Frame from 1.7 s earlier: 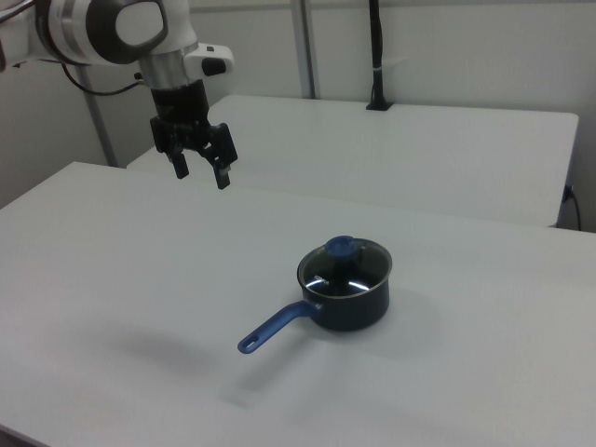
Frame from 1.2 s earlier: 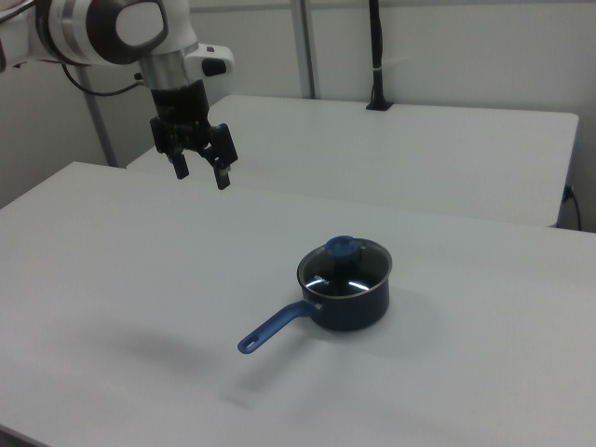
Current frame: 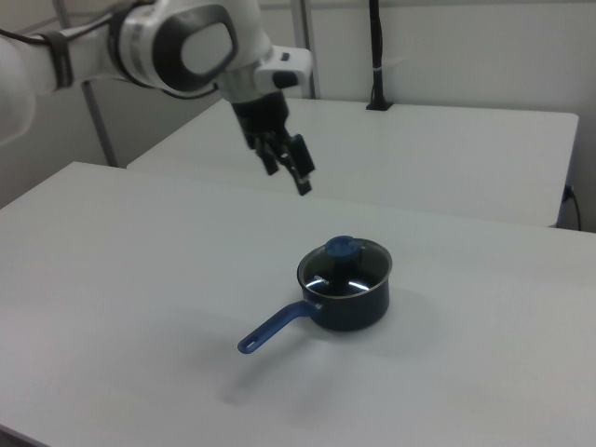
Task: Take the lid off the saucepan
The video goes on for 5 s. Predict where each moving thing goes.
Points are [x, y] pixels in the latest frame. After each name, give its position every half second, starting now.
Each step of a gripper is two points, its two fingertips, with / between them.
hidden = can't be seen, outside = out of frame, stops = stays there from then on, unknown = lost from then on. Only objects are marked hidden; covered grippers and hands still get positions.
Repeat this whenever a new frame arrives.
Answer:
gripper: [305, 191]/[275, 174] [350, 212]/[325, 190] [353, 247]/[328, 227] [349, 241]/[326, 217] [343, 249]/[321, 225] [342, 254]/[320, 230] [354, 237]/[331, 214] [355, 236]/[332, 213] [353, 242]/[329, 219] [353, 251]/[328, 229] [352, 256]/[328, 235]

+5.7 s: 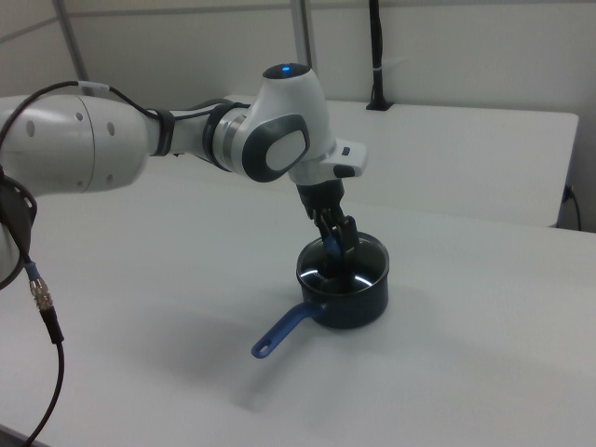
glass lid with blue knob: [343, 263] [344, 261] [345, 260] [340, 257] [330, 251] [299, 247] [267, 243] [246, 256] [226, 269] [220, 278] [222, 282]
gripper: [349, 259]/[330, 242] [348, 258]/[330, 244] [352, 257]/[333, 244] [353, 254]/[332, 242] [343, 243]/[321, 233] [300, 231]/[279, 223] [274, 233]/[256, 226] [258, 243]/[241, 235] [231, 256]/[219, 247] [223, 272]/[213, 262] [223, 276]/[213, 266]

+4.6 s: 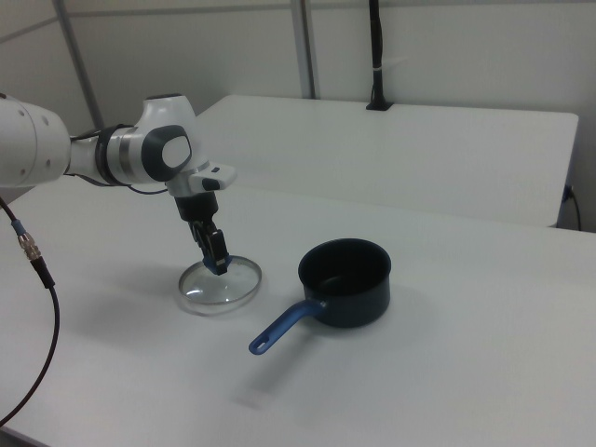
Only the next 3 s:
gripper: [223, 273]/[213, 263] [223, 277]/[213, 267] [223, 280]/[212, 270] [228, 273]/[213, 260] [235, 234]/[210, 223] [252, 196]/[216, 184] [241, 201]/[205, 188]

